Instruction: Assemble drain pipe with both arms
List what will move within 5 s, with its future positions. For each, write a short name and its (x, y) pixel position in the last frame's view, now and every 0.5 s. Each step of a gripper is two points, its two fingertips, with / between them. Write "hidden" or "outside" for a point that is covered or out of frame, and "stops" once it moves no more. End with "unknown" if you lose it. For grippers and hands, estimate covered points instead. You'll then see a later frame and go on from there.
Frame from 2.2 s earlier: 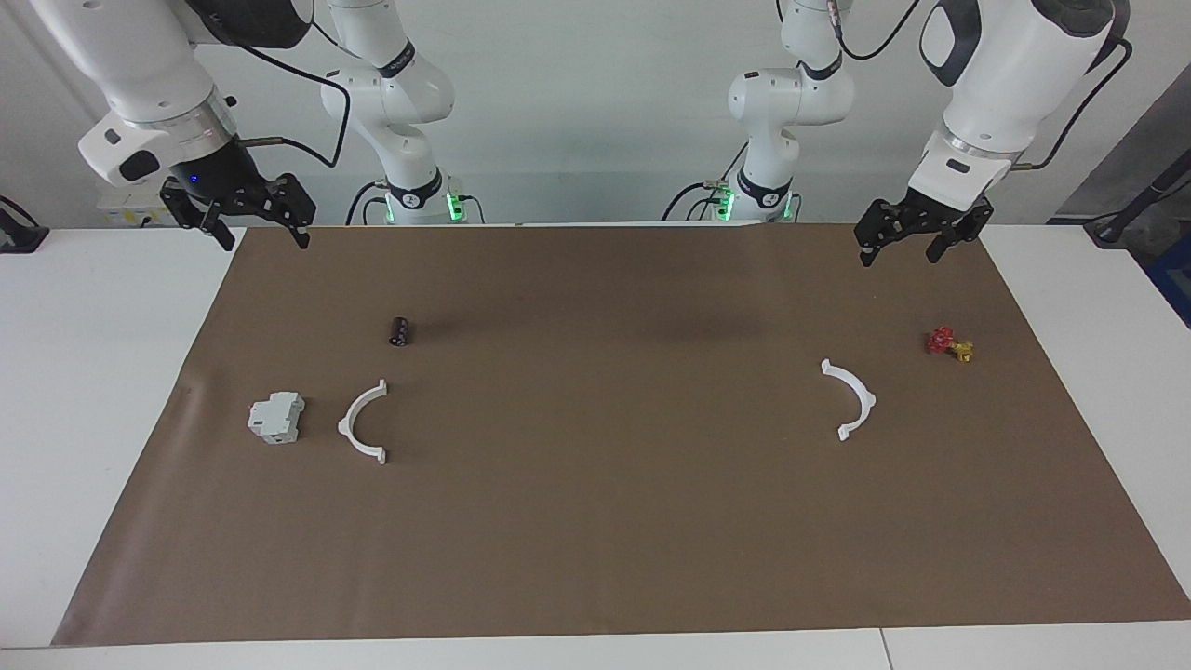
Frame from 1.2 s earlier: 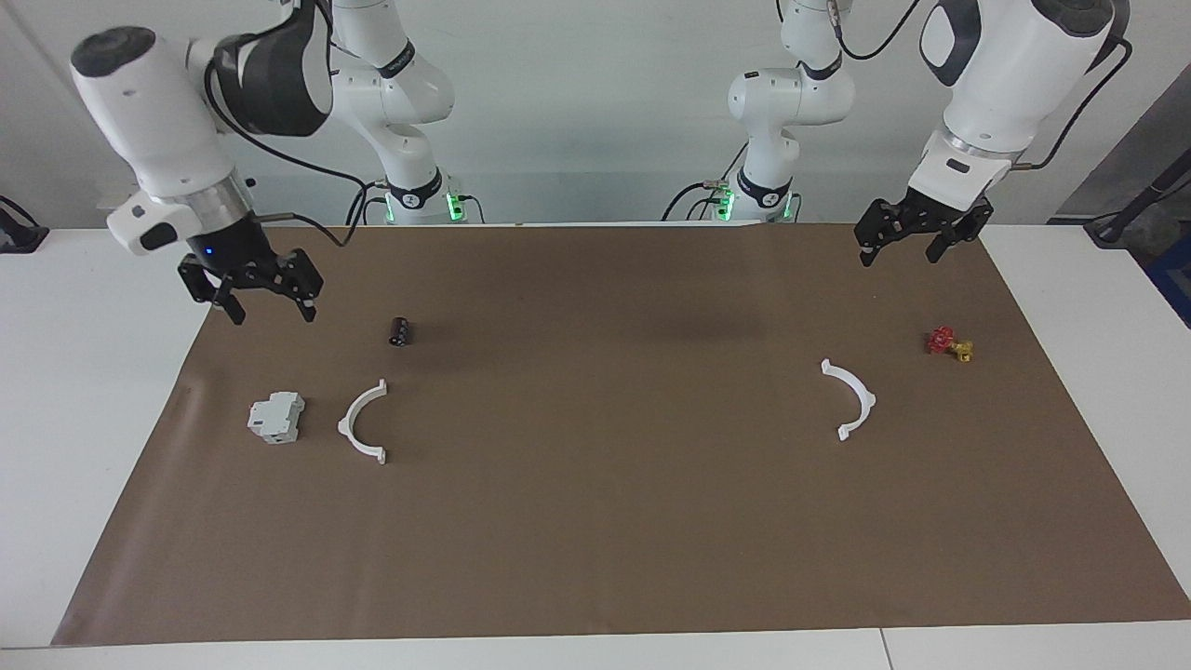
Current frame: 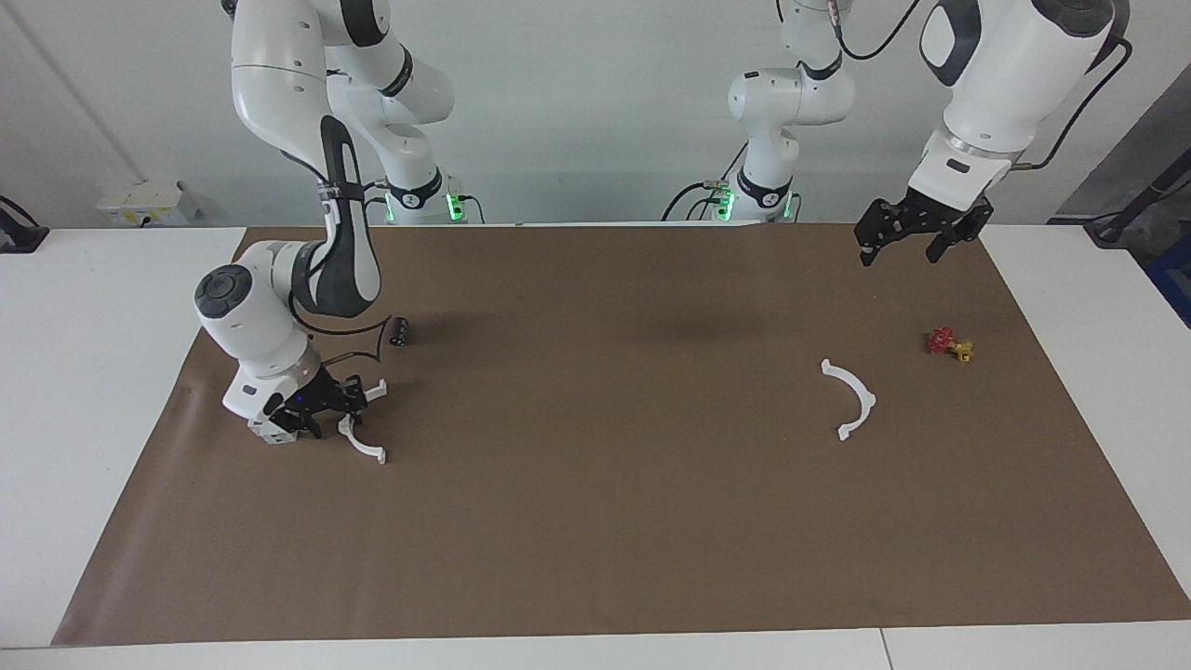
white half-ring pipe clamp: (363, 421) (368, 426) (440, 420) (563, 394) (607, 391) stops
robot's left gripper: (871, 260)/(932, 256) (871, 260)/(932, 256) (871, 260)/(932, 256) (871, 260)/(932, 256) (871, 260)/(932, 255) (870, 260)/(932, 256) (870, 260)/(931, 256) (870, 260)/(931, 256) (874, 294)/(932, 288) (865, 368)/(913, 358) (853, 394)/(897, 382)
robot's right gripper: (318, 433)/(356, 420) (344, 436)/(356, 434) (430, 421)/(442, 421) (542, 397)/(553, 396) (589, 392)/(600, 392) (591, 394)/(602, 394) (585, 396)/(596, 395) (558, 395)/(608, 393) (424, 392)/(483, 398) (289, 359)/(350, 368) (232, 280)/(298, 287)

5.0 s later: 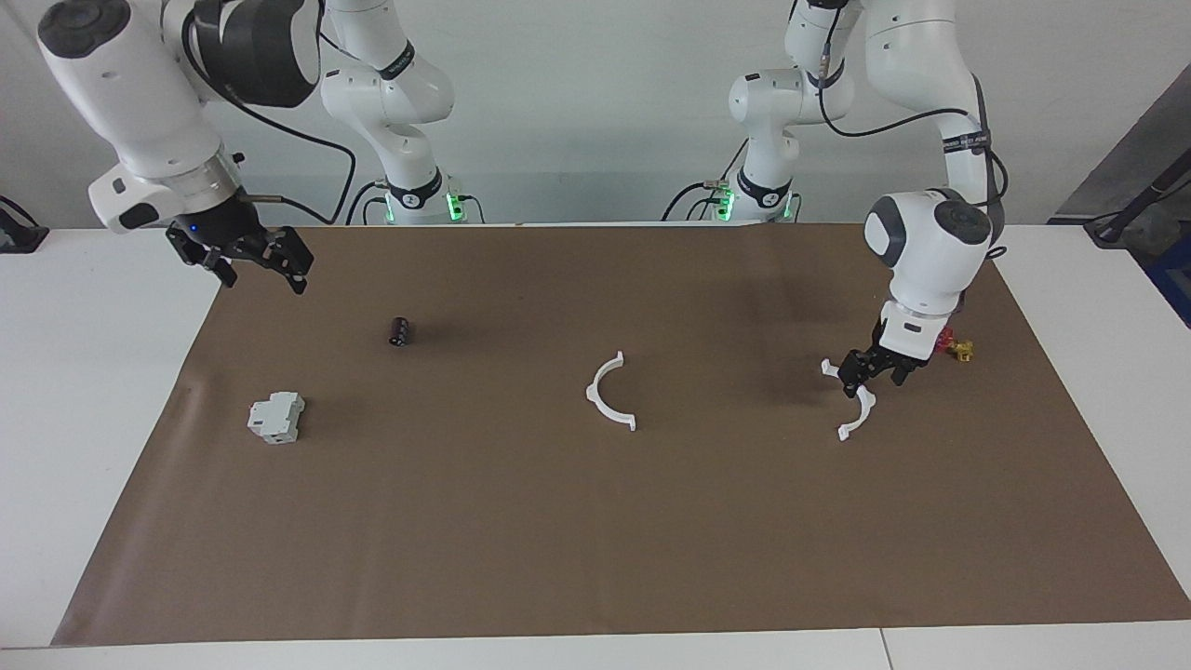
white half-ring pipe clamp: (850, 398) (850, 398) (850, 398) (848, 398) (836, 402) (771, 397) (686, 386) (660, 387) (648, 387) stops
robot's left gripper: (854, 393)/(898, 381) (845, 394)/(886, 380) (841, 395)/(878, 381) (853, 393)/(860, 390) (858, 395)/(861, 393) (764, 389)/(767, 387) (688, 368)/(691, 366) (656, 376)/(659, 373) stops
robot's right gripper: (233, 283)/(298, 290) (255, 249)/(324, 252) (248, 239)/(318, 239) stops

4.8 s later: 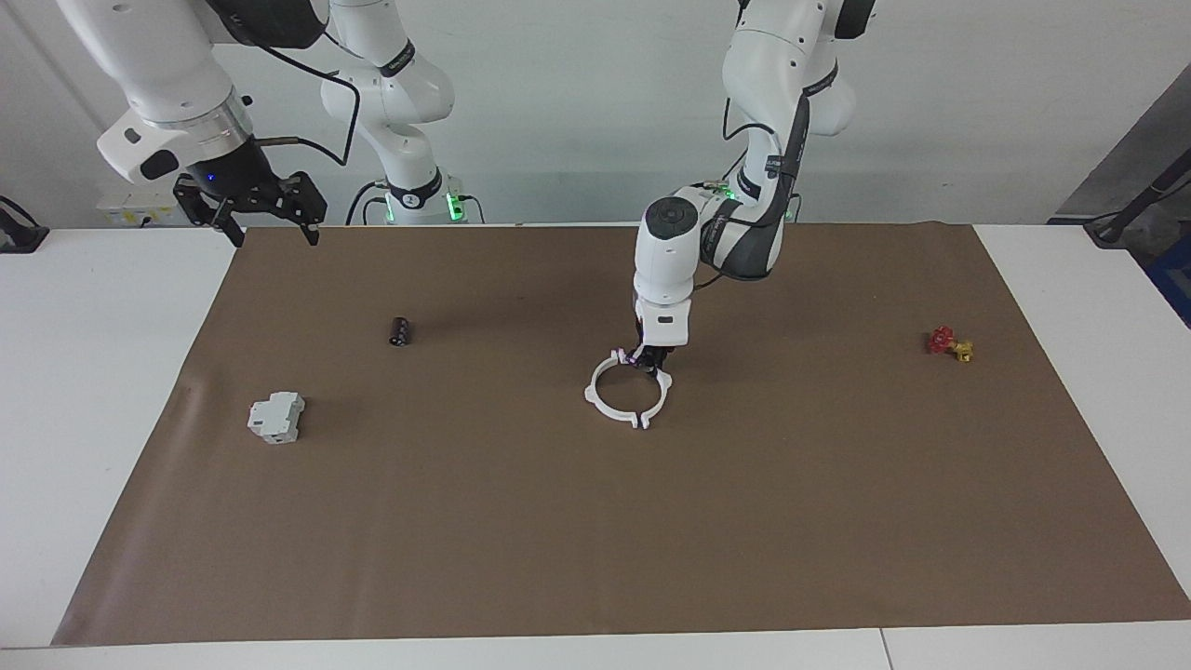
robot's left gripper: (652, 374)/(654, 372) (650, 373)/(652, 371) (647, 371)/(649, 369) (647, 371)/(649, 369) (646, 372)/(649, 370) (646, 373)/(649, 370) (634, 380)/(662, 357) (632, 381)/(665, 354) (650, 372)/(686, 344) (758, 317)/(802, 292) (906, 261)/(958, 246)

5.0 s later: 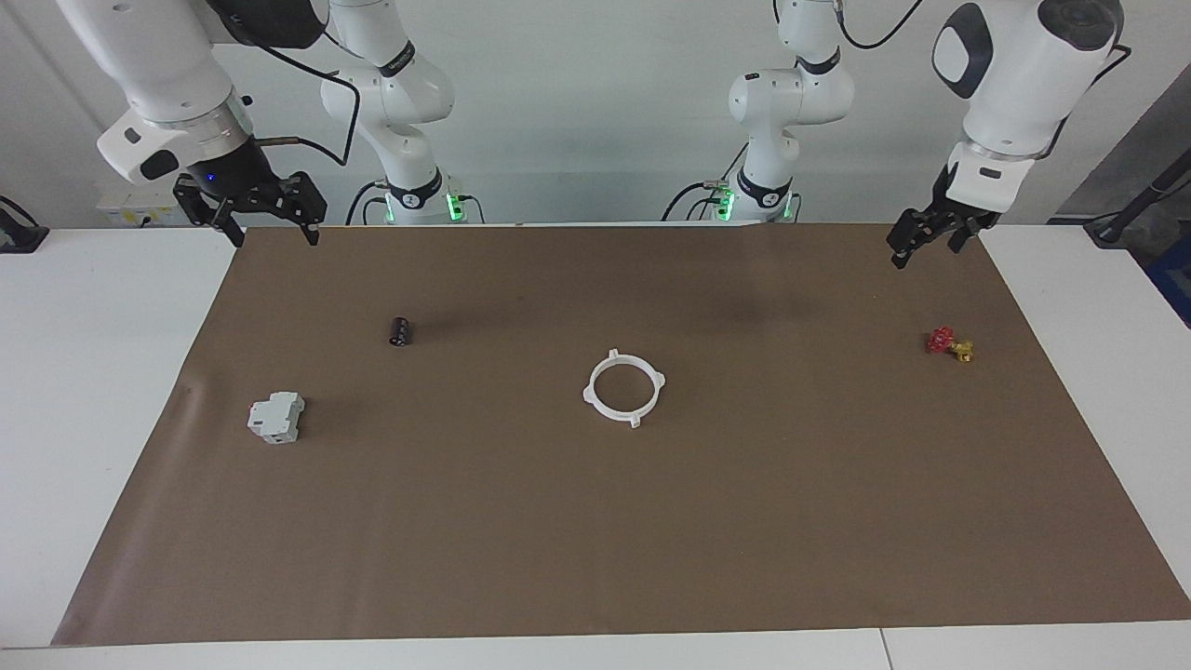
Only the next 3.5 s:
robot's left gripper: (902, 262)/(955, 247) (927, 253)/(983, 244) (925, 268)/(982, 259) (934, 254)/(995, 246) (926, 241)/(990, 240) (929, 254)/(993, 248) (912, 255)/(977, 250) (903, 254)/(969, 251)

